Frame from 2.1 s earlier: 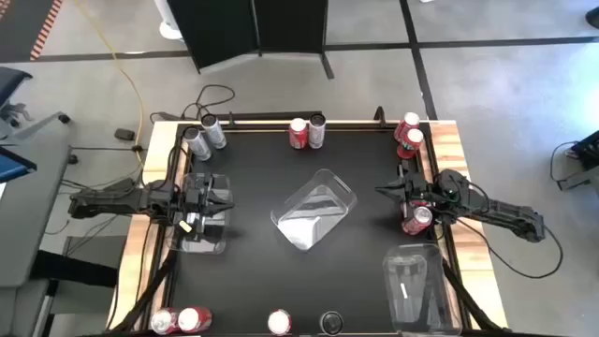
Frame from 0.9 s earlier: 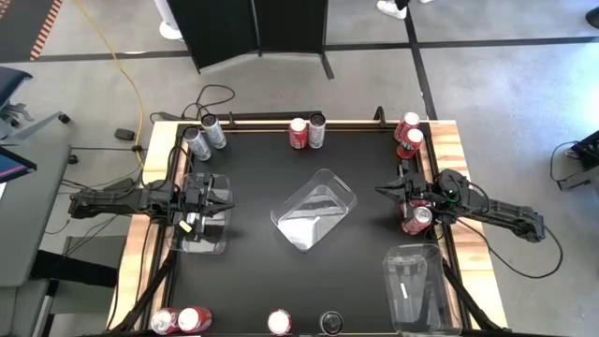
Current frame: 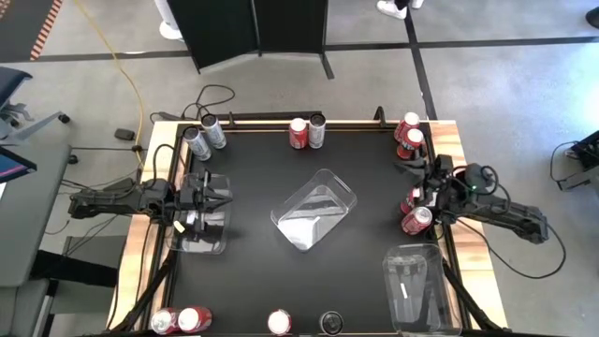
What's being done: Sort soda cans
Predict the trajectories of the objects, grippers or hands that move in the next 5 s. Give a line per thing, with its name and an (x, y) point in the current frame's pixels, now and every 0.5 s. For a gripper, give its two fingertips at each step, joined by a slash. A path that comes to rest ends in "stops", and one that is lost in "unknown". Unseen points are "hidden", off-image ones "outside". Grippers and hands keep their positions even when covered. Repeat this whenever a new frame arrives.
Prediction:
right gripper: (393, 166)/(394, 163) (391, 120)/(393, 117) (397, 131)/(396, 126) (402, 142)/(400, 134) (405, 148)/(401, 134) (404, 152)/(397, 134) (401, 153)/(395, 134) (398, 151)/(393, 133) stops

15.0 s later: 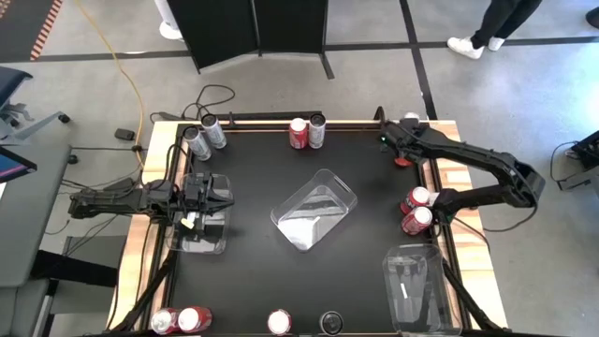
left gripper: (234, 201)/(234, 204) (234, 201)/(234, 204) (234, 201)/(234, 204) (234, 201)/(234, 204) (233, 200)/(233, 203) (230, 196)/(230, 199) (226, 192)/(226, 195) (220, 186)/(220, 189) (222, 186)/(222, 189) (227, 189)/(227, 191) (231, 192)/(231, 195)
right gripper: (393, 156)/(389, 139) (393, 160)/(390, 143) (394, 166)/(391, 148) (399, 174)/(397, 155) (404, 185)/(402, 162) (407, 192)/(404, 168) (410, 199)/(406, 175) (400, 219)/(392, 196) (380, 257)/(368, 236) (362, 297)/(346, 277) (361, 323)/(344, 300)

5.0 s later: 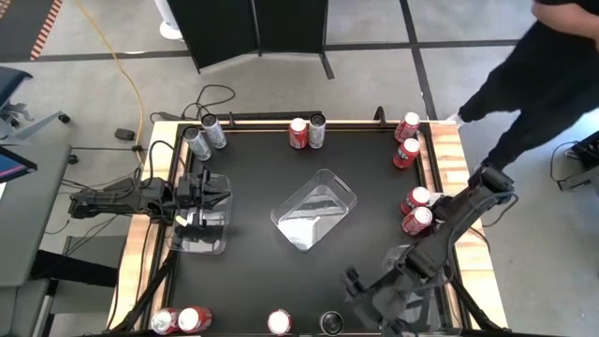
right gripper: (362, 322)/(345, 300) (349, 333)/(330, 309) (345, 330)/(325, 305) (344, 329)/(324, 302) (344, 329)/(324, 302) (342, 330)/(324, 304) (342, 331)/(323, 305) (341, 332)/(322, 307) (340, 333)/(322, 309) stops

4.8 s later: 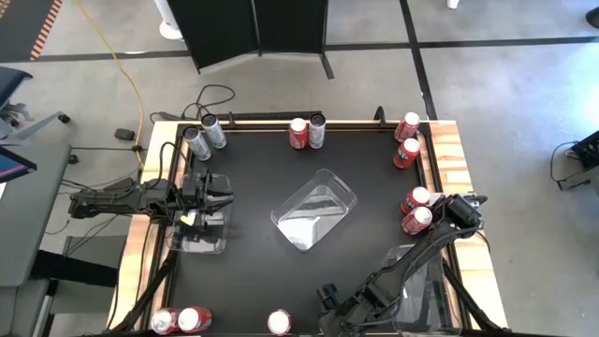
silver can with black top: (330, 323) (330, 323) (328, 319) (322, 306) (314, 288) (300, 240) (293, 191) (291, 186) (288, 196) (287, 201) (288, 204)
right gripper: (339, 333)/(322, 313) (338, 331)/(323, 315) (336, 328)/(321, 311) (329, 315)/(315, 297) (320, 298)/(308, 279) (303, 250)/(298, 230) (292, 201)/(294, 181) (289, 197)/(293, 176) (287, 206)/(290, 185) (286, 211)/(288, 191) (287, 214)/(288, 194)

